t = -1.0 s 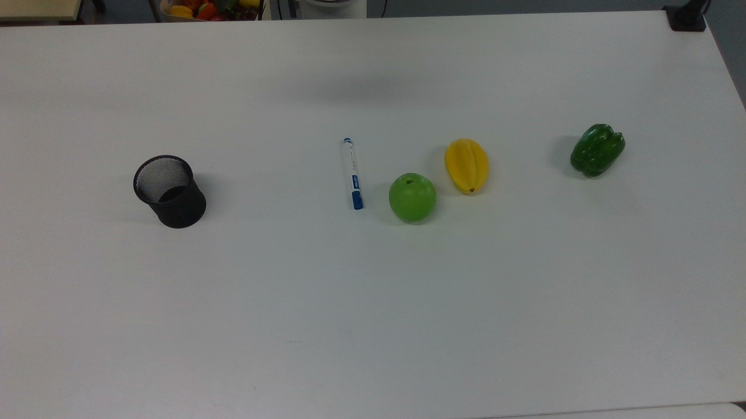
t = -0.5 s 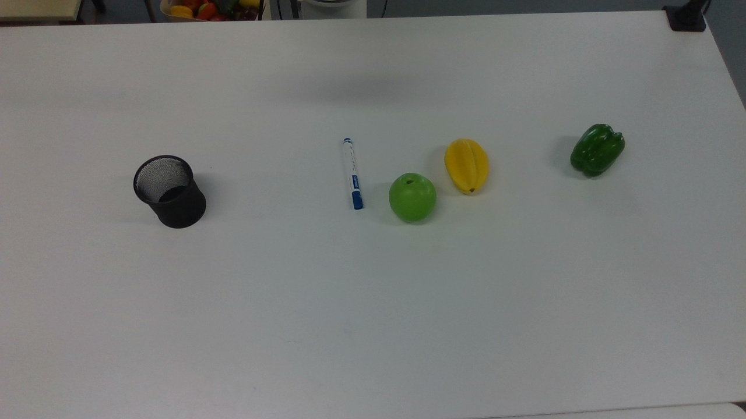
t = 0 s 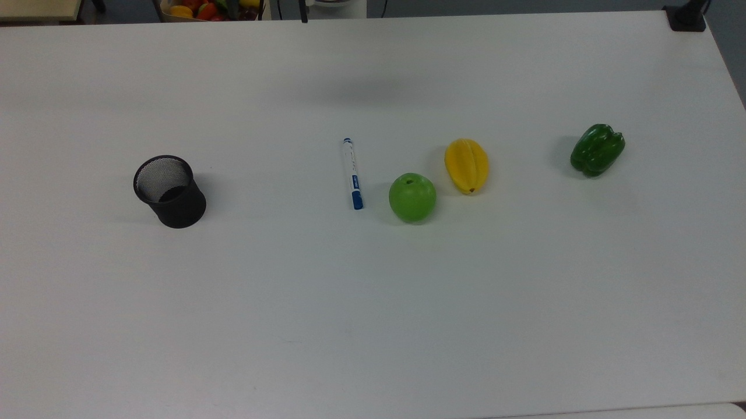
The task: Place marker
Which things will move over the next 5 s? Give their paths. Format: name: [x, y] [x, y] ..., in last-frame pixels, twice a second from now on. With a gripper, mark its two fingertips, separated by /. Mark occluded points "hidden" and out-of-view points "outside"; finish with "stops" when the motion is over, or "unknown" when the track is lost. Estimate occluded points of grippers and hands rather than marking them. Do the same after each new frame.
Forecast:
white marker with blue cap: [353, 173] [353, 173] [353, 173] [353, 173] [353, 173] [353, 174] [351, 174] [346, 175] [304, 159] [245, 135] [171, 129]
black two-finger gripper: [232, 22]/[304, 22] [262, 75]/[330, 69] [284, 141]/[345, 135] [301, 174]/[357, 168] [319, 191]/[364, 185] [335, 195]/[366, 190] [343, 194]/[360, 192] [340, 193]/[353, 192] [297, 179]/[311, 179] [235, 151]/[250, 151] [157, 143]/[172, 142]

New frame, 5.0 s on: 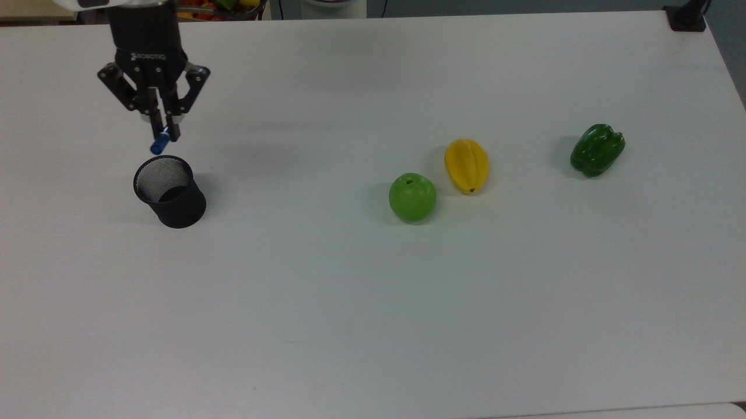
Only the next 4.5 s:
white marker with blue cap: [174, 127] [139, 161] [133, 179] [145, 184] [153, 184] [174, 189] stops
black two-finger gripper: [160, 141]/[175, 140] [124, 171]/[137, 174] [117, 187]/[129, 191] [128, 193]/[140, 196] [135, 194]/[148, 197] [123, 188]/[160, 195] [122, 179]/[183, 191] [146, 165]/[209, 171] [173, 103]/[238, 101] [188, 37]/[253, 40]

